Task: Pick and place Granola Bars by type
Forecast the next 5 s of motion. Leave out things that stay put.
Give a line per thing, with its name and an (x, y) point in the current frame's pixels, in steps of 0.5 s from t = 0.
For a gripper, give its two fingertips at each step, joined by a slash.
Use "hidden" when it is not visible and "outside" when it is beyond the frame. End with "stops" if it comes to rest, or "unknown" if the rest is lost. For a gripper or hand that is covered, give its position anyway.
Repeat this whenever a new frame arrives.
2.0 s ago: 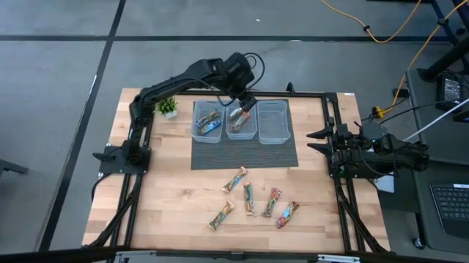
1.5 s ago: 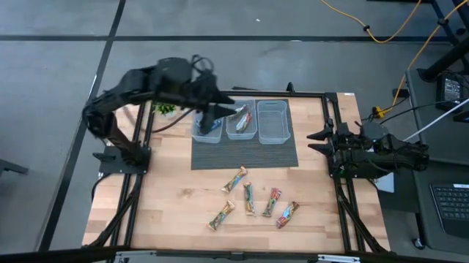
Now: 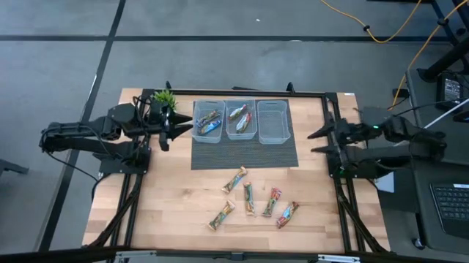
red and green granola bar: (272, 202) (272, 202) (272, 202) (272, 202) (272, 202) hidden (261, 177) (259, 134) (252, 100) (243, 101) (241, 122)
robot's right gripper: (310, 151)/(306, 140) (302, 188)/(293, 173) (286, 201)/(278, 186) (275, 208)/(267, 193) (275, 208)/(268, 194) (273, 198)/(271, 194) (266, 182)/(266, 179) (267, 133)/(268, 130) (256, 92)/(257, 89) (245, 102)/(245, 100) (243, 116)/(243, 115)

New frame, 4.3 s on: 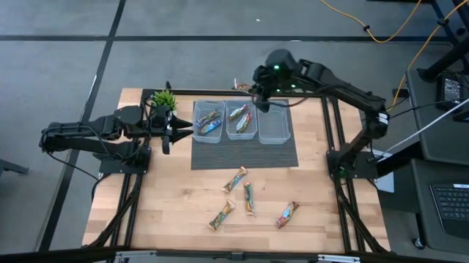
red and green granola bar: (244, 88) (242, 120) (240, 125) stops
robot's left gripper: (193, 125)/(194, 131) (193, 125)/(194, 131) (193, 125)/(194, 131) (193, 127)/(194, 133) (193, 132)/(193, 139) stops
robot's right gripper: (249, 92)/(249, 91) (242, 114)/(243, 112) (243, 117)/(243, 113) (247, 117)/(249, 110) (289, 115)/(289, 106) (313, 185)/(308, 174) (307, 215)/(303, 205) (302, 227)/(296, 213) (296, 218)/(289, 204) (293, 220)/(285, 207) (288, 213)/(285, 208)

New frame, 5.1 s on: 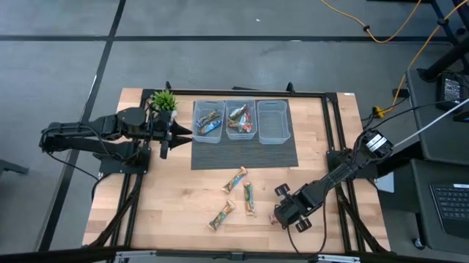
red and blue granola bar: (281, 213) (267, 200) (260, 140) (269, 89) (256, 68) (246, 92) (241, 106) (238, 115) (239, 118) stops
robot's left gripper: (193, 133)/(193, 139) (193, 133)/(193, 139) (193, 133)/(193, 139) (193, 133)/(193, 139) (193, 130)/(193, 136) (192, 128)/(193, 133) (192, 127)/(193, 133) (192, 127)/(193, 133) (192, 127)/(193, 133) (195, 132)/(195, 138) (205, 142)/(205, 148)
robot's right gripper: (286, 212)/(284, 210) (273, 194)/(272, 191) (270, 142)/(271, 140) (279, 95)/(281, 93) (263, 72)/(264, 71) (252, 97)/(252, 96) (247, 109)/(247, 107) (245, 109)/(246, 106) (253, 125)/(255, 120) (270, 149)/(269, 141) (282, 165)/(282, 156)

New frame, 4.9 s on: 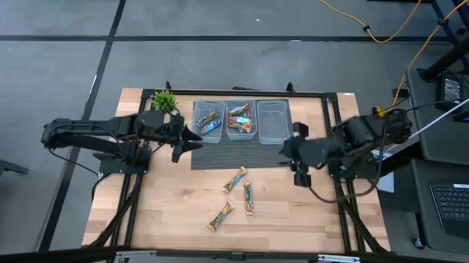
orange and blue granola bar: (234, 180) (234, 180) (234, 180) (234, 180) (234, 180) (235, 172) (235, 152) (237, 131) (248, 131) (254, 132) (255, 133)
robot's left gripper: (203, 139)/(203, 145) (216, 160)/(216, 166) (229, 175)/(230, 180) (238, 175)/(240, 183) (235, 175)/(238, 183) (235, 176)/(235, 177) (237, 142)/(238, 143) (238, 129)/(238, 130) (250, 131)/(251, 132) (256, 131)/(257, 132) (256, 130)/(256, 132)
robot's right gripper: (279, 163)/(279, 154) (284, 168)/(284, 160) (284, 173)/(283, 165) (284, 174)/(283, 165) (284, 174)/(283, 165) (284, 174)/(283, 165) (283, 170)/(282, 162) (274, 150)/(274, 142) (262, 133)/(262, 120) (251, 130)/(251, 119) (253, 125)/(253, 121)

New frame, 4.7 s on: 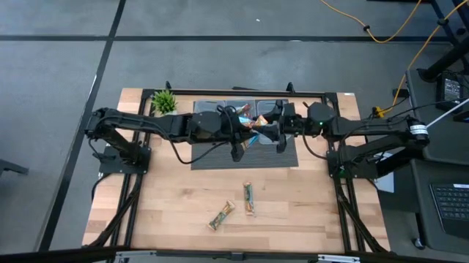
orange and blue granola bar: (254, 132) (255, 134) (255, 135) (269, 123) (277, 115) (275, 113) stops
robot's left gripper: (256, 131)/(256, 132) (256, 132)/(256, 134) (255, 133)/(257, 141) (235, 114)/(240, 124) (234, 114)/(238, 124) (233, 109)/(238, 119) (232, 108)/(237, 118) (232, 108)/(237, 118) (214, 101)/(219, 112) (187, 106)/(193, 115) (186, 116)/(190, 125)
robot's right gripper: (253, 127)/(253, 118) (253, 125)/(253, 121) (253, 126)/(253, 122) (259, 124)/(259, 120) (281, 91)/(283, 88) (270, 101)/(272, 98) (267, 108)/(268, 105) (269, 105)/(274, 97) (279, 144)/(279, 134) (267, 166)/(265, 155) (266, 187)/(259, 171)

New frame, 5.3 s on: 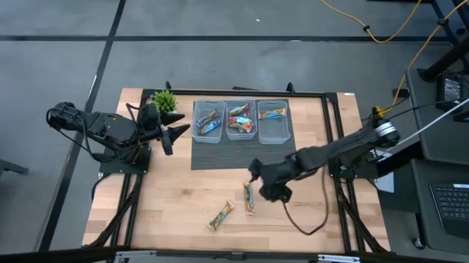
orange and green granola bar: (249, 199) (250, 199) (250, 199) (246, 191) (240, 165) (252, 135) (272, 110) (288, 87) (287, 89) (276, 113) (273, 118)
robot's right gripper: (262, 194)/(250, 182) (256, 198)/(244, 193) (256, 202)/(245, 198) (250, 193)/(249, 192) (234, 171)/(233, 169) (250, 139)/(250, 137) (269, 122)/(270, 120) (286, 91)/(287, 89) (284, 91)/(285, 90) (276, 115)/(276, 113) (275, 116)/(276, 112)

